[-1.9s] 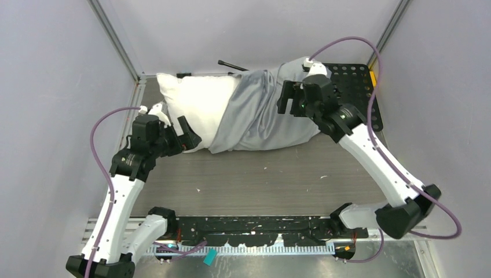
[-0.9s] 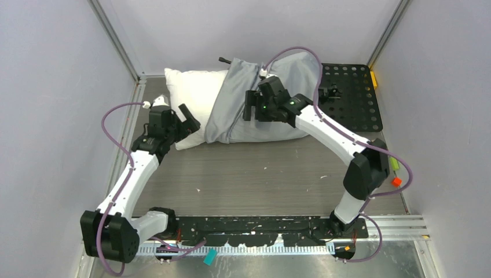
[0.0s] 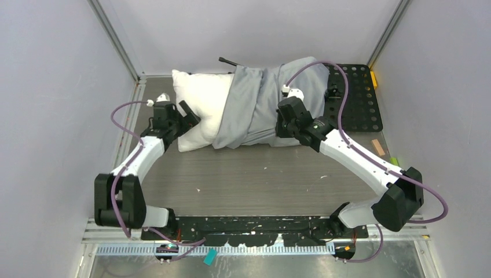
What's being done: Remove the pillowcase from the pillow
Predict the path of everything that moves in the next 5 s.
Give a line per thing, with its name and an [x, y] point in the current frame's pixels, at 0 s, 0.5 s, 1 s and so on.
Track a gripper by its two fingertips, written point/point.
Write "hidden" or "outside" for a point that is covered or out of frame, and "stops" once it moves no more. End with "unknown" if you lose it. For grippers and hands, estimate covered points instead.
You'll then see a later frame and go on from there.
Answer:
white pillow: [242, 108] [242, 117] [225, 134] [217, 136] [215, 137] [215, 137] [215, 137] [216, 135] [217, 136] [212, 148] [213, 150]
grey pillowcase: [269, 104] [272, 121] [266, 142] [256, 142] [254, 141] [254, 141] [254, 141] [247, 138] [250, 139] [254, 152] [262, 155]
robot's left gripper: [183, 130]/[198, 119] [183, 121]/[184, 120] [164, 117]/[165, 116] [157, 117]/[171, 101] [176, 128]/[195, 117] [165, 141]/[183, 127] [170, 154]/[183, 133] [175, 139]/[175, 139] [159, 137]/[159, 137] [147, 136]/[147, 136] [154, 135]/[164, 114]
robot's right gripper: [278, 129]/[278, 129] [303, 124]/[303, 124] [313, 121]/[313, 121] [286, 133]/[307, 132] [267, 150]/[287, 147] [269, 155]/[272, 155] [270, 154]/[270, 154] [288, 147]/[288, 147] [327, 141]/[327, 141] [338, 135]/[338, 135] [271, 148]/[289, 148]

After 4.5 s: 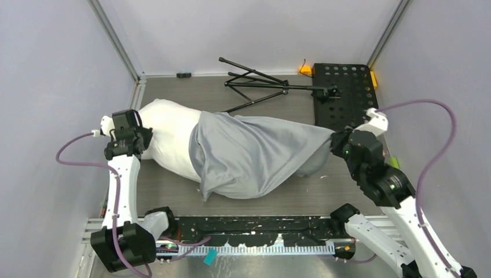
white pillow: [212, 149] [213, 150] [212, 152] [212, 152] [212, 152] [212, 152] [209, 148] [216, 132] [168, 143] stops
grey pillowcase: [254, 153] [263, 155] [266, 157] [266, 157] [266, 157] [265, 157] [272, 153] [269, 139] [241, 154] [245, 157] [248, 155]
robot's left gripper: [148, 135]/[148, 134] [157, 135]/[167, 115] [152, 138]/[166, 118] [167, 141]/[179, 123] [185, 153]/[199, 137] [183, 160]/[197, 140] [185, 147]/[186, 147] [165, 119]/[165, 118] [133, 126]/[133, 125] [145, 125]/[145, 124] [146, 125]/[147, 124]
robot's right gripper: [332, 134]/[334, 135] [268, 151]/[286, 150] [260, 146]/[279, 146] [258, 136]/[273, 133] [264, 136]/[264, 136] [273, 131]/[273, 131] [307, 129]/[307, 129] [324, 117]/[324, 117] [370, 111]/[370, 111] [266, 124]/[284, 124] [232, 160]/[246, 157]

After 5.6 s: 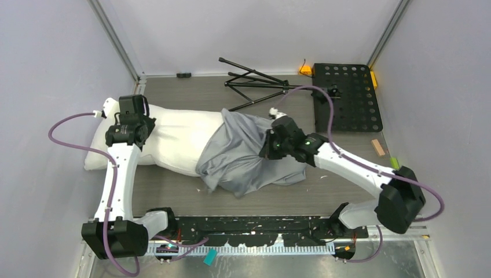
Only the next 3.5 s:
white pillow: [168, 141] [176, 149] [187, 134] [201, 109] [192, 103] stops
grey pillowcase: [251, 152] [281, 148] [290, 142] [294, 133] [285, 139] stops
robot's left gripper: [146, 126]/[147, 125] [144, 127]/[145, 126] [165, 102]/[166, 102] [167, 86]/[174, 67] [149, 122]/[165, 105] [155, 139]/[176, 130] [164, 143]/[186, 140] [169, 138]/[189, 136]
robot's right gripper: [262, 154]/[262, 154] [325, 143]/[325, 143] [326, 104]/[326, 104] [306, 59]/[318, 64] [309, 103]/[333, 111] [324, 124]/[346, 133] [324, 132]/[345, 138] [325, 132]/[344, 138]

